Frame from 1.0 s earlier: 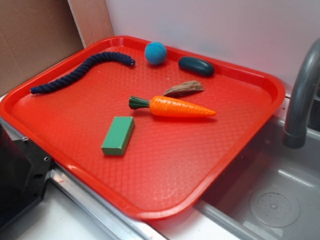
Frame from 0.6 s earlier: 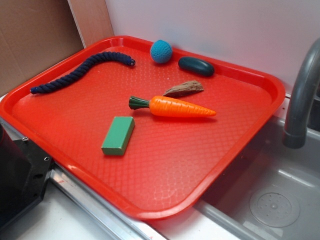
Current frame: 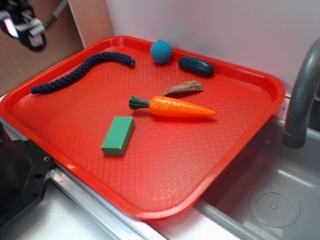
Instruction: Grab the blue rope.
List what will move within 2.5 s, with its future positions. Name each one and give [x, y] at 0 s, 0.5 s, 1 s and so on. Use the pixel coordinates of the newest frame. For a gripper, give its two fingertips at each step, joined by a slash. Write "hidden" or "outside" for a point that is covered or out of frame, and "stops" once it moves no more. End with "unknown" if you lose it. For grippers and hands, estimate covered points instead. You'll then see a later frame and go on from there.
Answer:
robot's right gripper: [23, 36]/[41, 46] [58, 74]/[71, 88] [57, 75]/[70, 90] [61, 82]/[74, 95] [64, 86]/[71, 93] [69, 84]/[75, 90]

